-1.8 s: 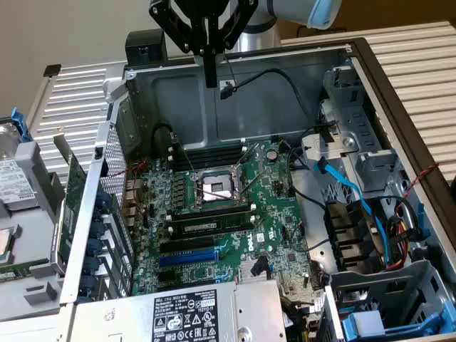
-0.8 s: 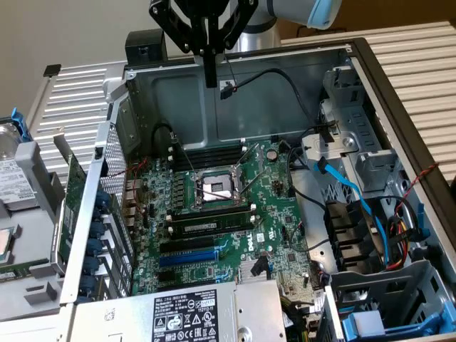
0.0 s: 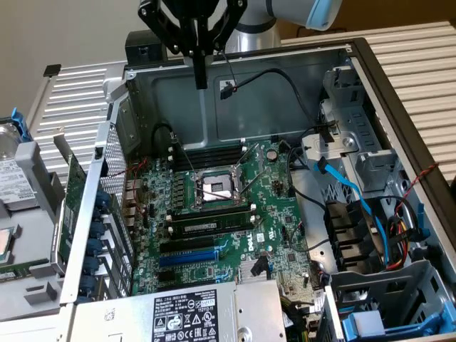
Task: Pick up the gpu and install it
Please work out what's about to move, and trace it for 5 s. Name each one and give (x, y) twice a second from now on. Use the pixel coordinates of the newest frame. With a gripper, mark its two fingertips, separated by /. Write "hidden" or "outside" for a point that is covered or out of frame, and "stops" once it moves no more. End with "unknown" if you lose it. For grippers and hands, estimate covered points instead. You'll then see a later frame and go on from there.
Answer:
black robot gripper: (199, 88)/(204, 88) (184, 91)/(190, 90) (166, 92)/(172, 92) (154, 87)/(160, 87) (143, 81)/(149, 80) (131, 75)/(136, 74) (116, 76)/(122, 75) (103, 84)/(110, 83) (91, 91)/(98, 90) (80, 97)/(86, 95) (66, 99)/(72, 98)

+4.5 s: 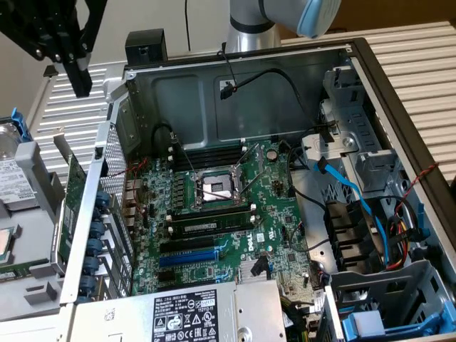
black robot gripper: (80, 97)/(86, 95) (66, 99)/(72, 98) (52, 102)/(58, 100) (37, 105)/(43, 102) (24, 106)/(30, 104) (21, 107)/(28, 105) (20, 107)/(26, 106) (19, 108)/(26, 106) (19, 108)/(26, 106) (19, 108)/(26, 106) (18, 112)/(25, 110)

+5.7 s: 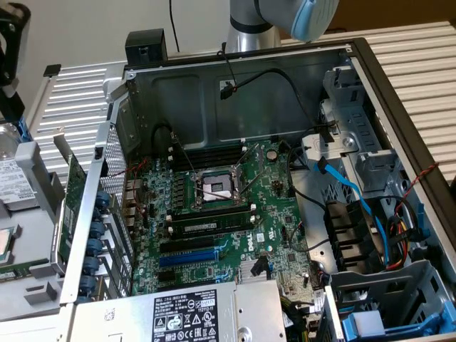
black robot gripper: (10, 123)/(18, 120) (3, 133)/(9, 129) (0, 143)/(9, 137) (0, 152)/(16, 145) (0, 156)/(21, 152) (0, 159)/(24, 156) (0, 160)/(25, 156) (2, 161)/(29, 155) (6, 163)/(34, 153) (9, 164)/(39, 152) (11, 172)/(42, 159)

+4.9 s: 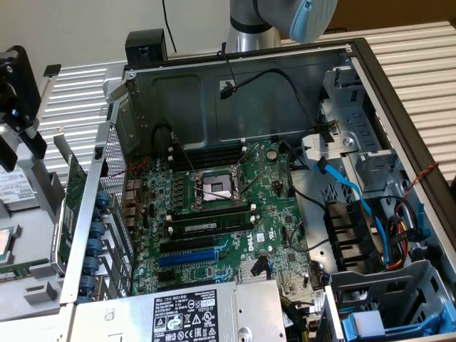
black robot gripper: (11, 170)/(41, 157) (14, 179)/(44, 166) (16, 180)/(46, 168) (19, 176)/(48, 165) (19, 182)/(48, 170) (18, 187)/(48, 174) (18, 190)/(48, 178) (19, 192)/(49, 180) (20, 195)/(49, 183) (23, 199)/(51, 190) (26, 204)/(53, 196)

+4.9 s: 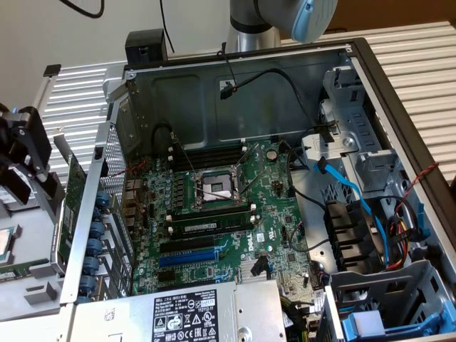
black robot gripper: (26, 204)/(53, 195) (26, 207)/(54, 199) (27, 210)/(54, 203) (28, 213)/(55, 207) (29, 216)/(56, 211) (32, 220)/(59, 215) (37, 224)/(64, 219) (42, 229)/(68, 223) stops

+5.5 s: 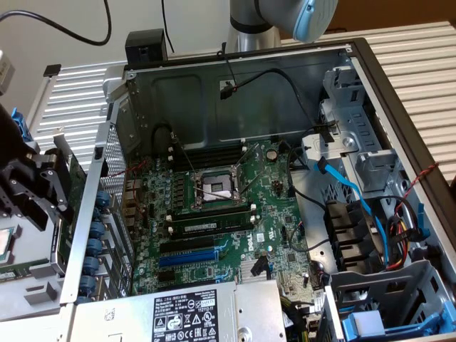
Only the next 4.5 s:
black robot gripper: (43, 230)/(70, 222) (45, 230)/(71, 221) (46, 230)/(71, 221) (47, 232)/(72, 222) (51, 235)/(74, 226) (53, 236)/(74, 227) (56, 236)/(75, 227) (59, 235)/(75, 227) stops

